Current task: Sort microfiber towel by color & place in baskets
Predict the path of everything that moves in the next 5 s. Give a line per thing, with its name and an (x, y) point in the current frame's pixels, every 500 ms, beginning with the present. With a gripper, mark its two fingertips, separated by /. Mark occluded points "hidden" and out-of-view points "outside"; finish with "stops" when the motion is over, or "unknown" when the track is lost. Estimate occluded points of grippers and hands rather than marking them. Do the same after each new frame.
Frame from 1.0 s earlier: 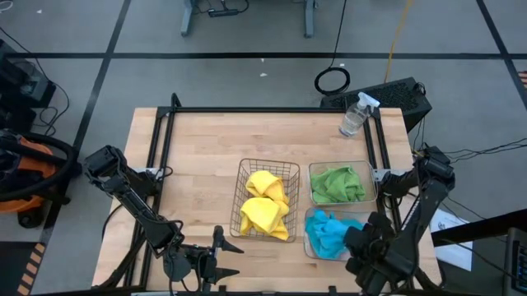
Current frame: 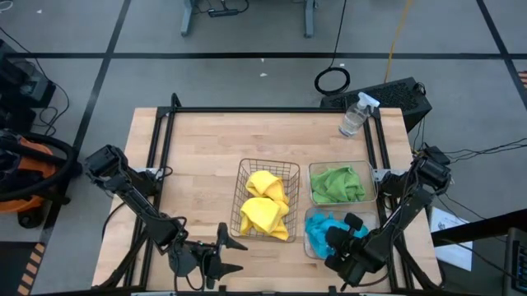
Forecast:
robot's left gripper: (247, 251)/(242, 268) (254, 247)/(249, 262) (261, 221)/(259, 231) (260, 220)/(258, 230) (261, 225)/(258, 232) (260, 194)/(260, 195) (246, 186)/(246, 187) (231, 189)/(230, 190) (223, 188)/(223, 189) (220, 185)/(220, 186) (215, 184)/(215, 185)
robot's right gripper: (330, 237)/(331, 237) (332, 236)/(332, 236) (345, 240)/(345, 240) (348, 251)/(350, 239) (333, 210)/(334, 200) (321, 191)/(321, 191) (319, 188)/(319, 187) (320, 190)/(320, 190) (321, 191)/(321, 191) (324, 189)/(324, 189) (328, 188)/(328, 188)

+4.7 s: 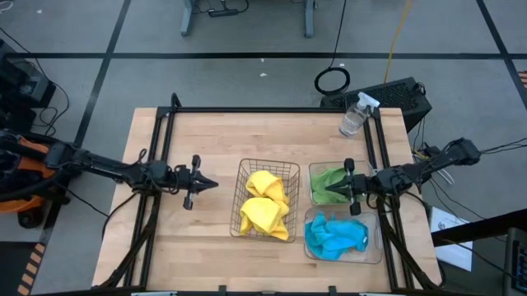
robot's left gripper: (219, 185)/(218, 186) (213, 184)/(213, 185) (208, 182)/(207, 183) stops
robot's right gripper: (326, 189)/(326, 188) (332, 192)/(332, 192) (335, 192)/(335, 192) (335, 195)/(335, 195) (333, 188)/(333, 188) stops

